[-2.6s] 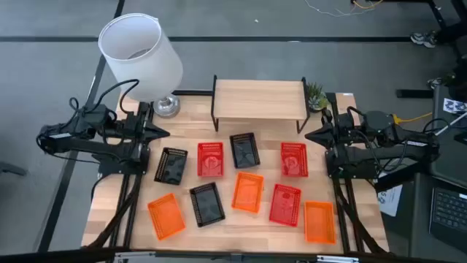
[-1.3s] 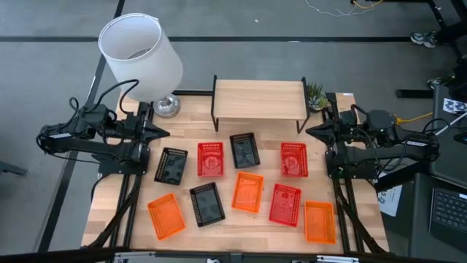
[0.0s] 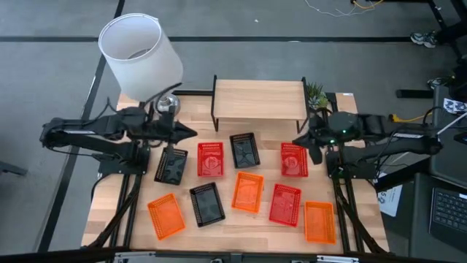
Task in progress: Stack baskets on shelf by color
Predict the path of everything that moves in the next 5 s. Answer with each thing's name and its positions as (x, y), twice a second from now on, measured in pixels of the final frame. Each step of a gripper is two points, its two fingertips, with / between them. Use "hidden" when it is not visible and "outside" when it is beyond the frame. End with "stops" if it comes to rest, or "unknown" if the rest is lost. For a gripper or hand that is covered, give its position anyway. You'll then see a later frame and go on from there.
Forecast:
red plastic basket: (294, 159) (294, 159) (294, 159) (294, 159) (294, 159) (294, 159) (289, 147) (282, 131) (277, 109) (281, 78) (292, 89)
robot's right gripper: (293, 143)/(294, 142) (311, 134)/(311, 134) (305, 151)/(311, 147) (299, 157)/(306, 154) (301, 156)/(308, 154) (302, 158)/(309, 156) (302, 157)/(302, 157) (283, 144)/(284, 144) (290, 88)/(290, 88) (283, 72)/(283, 72) (303, 85)/(303, 85)

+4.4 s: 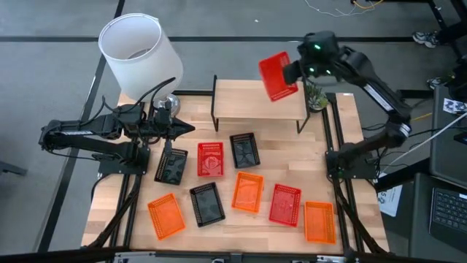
red plastic basket: (278, 76) (292, 87) (293, 96) (292, 96) (290, 96) (290, 96) (290, 96) (292, 97) stops
robot's left gripper: (195, 128)/(195, 128) (195, 128)/(195, 128) (195, 128)/(195, 128) (195, 128)/(195, 128) (195, 128)/(195, 128) (195, 128)/(195, 128) (195, 128)/(195, 128) (195, 128)/(195, 128) (195, 128)/(195, 128) (195, 128)/(195, 128) (208, 145)/(208, 145)
robot's right gripper: (286, 69)/(286, 69) (302, 84)/(302, 84) (303, 92)/(303, 92) (301, 93)/(303, 93) (300, 88)/(302, 88) (283, 85)/(285, 85) (264, 90)/(266, 89) (272, 87)/(274, 87) (266, 91)/(268, 90) (287, 136)/(288, 134) (284, 161)/(285, 159)

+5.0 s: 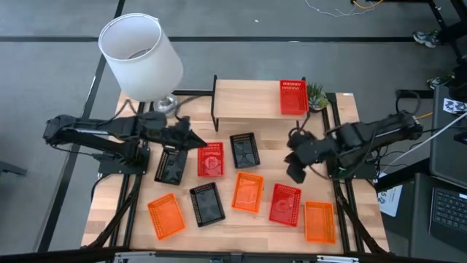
black plastic basket: (244, 150) (244, 150) (244, 150) (244, 150) (243, 148) (242, 143) (247, 110) (259, 88) (261, 86) (264, 89) (264, 94)
robot's left gripper: (208, 145)/(208, 145) (200, 141)/(200, 141) stops
robot's right gripper: (284, 161)/(285, 159) (256, 168)/(256, 166) (252, 171)/(252, 164) (254, 168)/(252, 160) (251, 162)/(251, 160) (251, 172)/(251, 172) (260, 122)/(260, 122) (264, 105)/(264, 105) (265, 96)/(265, 96) (269, 105)/(269, 105) (267, 111)/(267, 111)

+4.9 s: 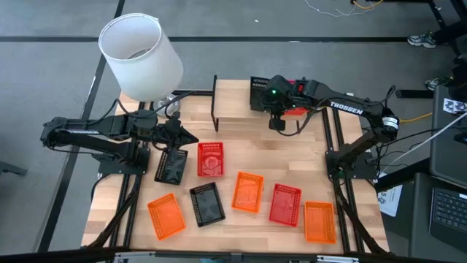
robot's left gripper: (199, 140)/(199, 140) (199, 140)/(199, 140) (199, 140)/(199, 140) (199, 140)/(199, 140) (199, 140)/(199, 140) (208, 142)/(208, 143) (232, 160)/(232, 164) (249, 180)/(248, 184) (247, 209)/(245, 213) stops
robot's right gripper: (267, 110)/(267, 110) (269, 111)/(269, 108) (269, 113)/(270, 110) (271, 111)/(271, 108) (270, 111)/(271, 108) (287, 129)/(287, 125) (301, 145)/(302, 141) (304, 151)/(305, 148) stops

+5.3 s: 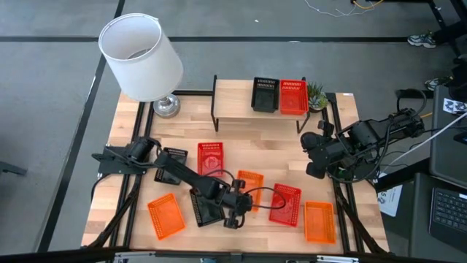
orange plastic basket: (248, 191) (251, 162) (239, 105) (233, 87) (233, 93) stops
robot's left gripper: (247, 207)/(246, 210) (249, 181)/(249, 181) (236, 115)/(236, 115) (235, 103)/(235, 103) (237, 109)/(237, 109) (234, 106)/(234, 109) (233, 103)/(233, 107) (208, 121)/(209, 125) (191, 146)/(192, 150) (205, 163)/(205, 167) (205, 160)/(205, 164)
robot's right gripper: (304, 152)/(305, 148) (304, 150)/(305, 147) (304, 150)/(305, 147) (304, 150)/(305, 147) (304, 150)/(305, 147) (304, 150)/(305, 147) (304, 150)/(305, 147) (304, 150)/(305, 147) (298, 152)/(299, 149) (297, 155)/(298, 152) (297, 161)/(298, 158)

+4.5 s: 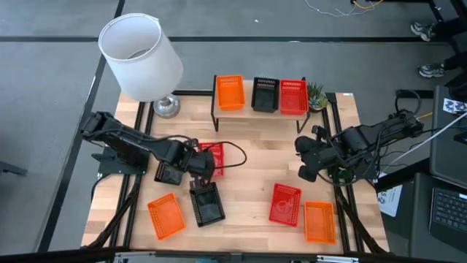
red plastic basket: (210, 159) (211, 160) (213, 160) (219, 161) (247, 166) (264, 169) stops
black plastic basket: (171, 166) (171, 166) (171, 166) (171, 166) (171, 166) (171, 166) (186, 165) (224, 164) stops
robot's left gripper: (205, 163)/(205, 167) (205, 160)/(205, 164) (207, 156)/(208, 159) (239, 162)/(239, 165) (232, 168)/(232, 172) (184, 166)/(185, 169) (174, 170)/(175, 174) (222, 168)/(222, 171) (213, 174)/(213, 178) (213, 165)/(212, 169) (198, 157)/(197, 161)
robot's right gripper: (297, 155)/(298, 152) (297, 161)/(298, 158) (300, 169)/(301, 166) (301, 170)/(302, 168) (302, 172)/(303, 170) (301, 171)/(302, 169) (301, 171)/(302, 168) (301, 171)/(302, 168) (288, 175)/(288, 172) (276, 176)/(277, 173) (275, 183)/(276, 180)

